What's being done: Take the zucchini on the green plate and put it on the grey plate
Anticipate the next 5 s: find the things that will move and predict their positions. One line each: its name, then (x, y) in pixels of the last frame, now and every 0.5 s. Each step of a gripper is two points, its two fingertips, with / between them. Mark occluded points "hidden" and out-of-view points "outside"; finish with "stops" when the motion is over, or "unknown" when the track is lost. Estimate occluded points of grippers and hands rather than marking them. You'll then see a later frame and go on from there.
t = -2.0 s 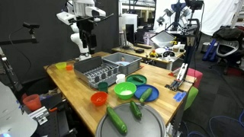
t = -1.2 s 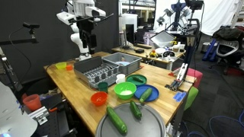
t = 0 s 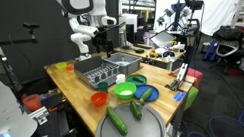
gripper: (110, 57)/(100, 53) (110, 57)/(100, 53) (118, 55)/(108, 51) (130, 58)/(123, 52) (135, 62)/(129, 55) (134, 62)/(129, 55) (134, 61)/(130, 54) (137, 68)/(136, 61) (135, 74)/(136, 67) stops

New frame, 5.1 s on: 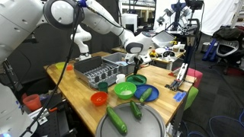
small dark green zucchini: (138, 79) (138, 79) (138, 79) (138, 79) (139, 76) (139, 74) (136, 72) (130, 73) (122, 76) stops
gripper: (135, 75)/(137, 68) (135, 80)/(138, 74) (136, 83)/(140, 77) (137, 82)/(139, 78) (138, 80)/(139, 78) (139, 75)/(140, 73) (136, 73)/(137, 72) (130, 74)/(130, 72) (122, 78)/(122, 76) stops

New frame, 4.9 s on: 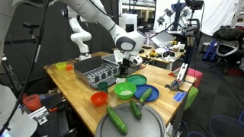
small dark green zucchini: (121, 76) (118, 76) (114, 81) (113, 89) (114, 91) (114, 91) (118, 101) (121, 108) (122, 108) (125, 108) (127, 112)
gripper: (121, 78)/(120, 76) (119, 79)/(118, 77) (114, 82)/(113, 80) (113, 91)/(112, 89) (114, 93)/(113, 90) (114, 93)/(114, 90) (117, 103)/(119, 99) (119, 109)/(122, 106) (120, 109)/(122, 106) (122, 107)/(125, 104) (124, 113)/(127, 111)

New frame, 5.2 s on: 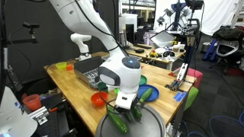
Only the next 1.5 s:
gripper: (124, 114)/(128, 112) (124, 110)/(135, 105) (117, 104)/(130, 97) (107, 101)/(120, 91)

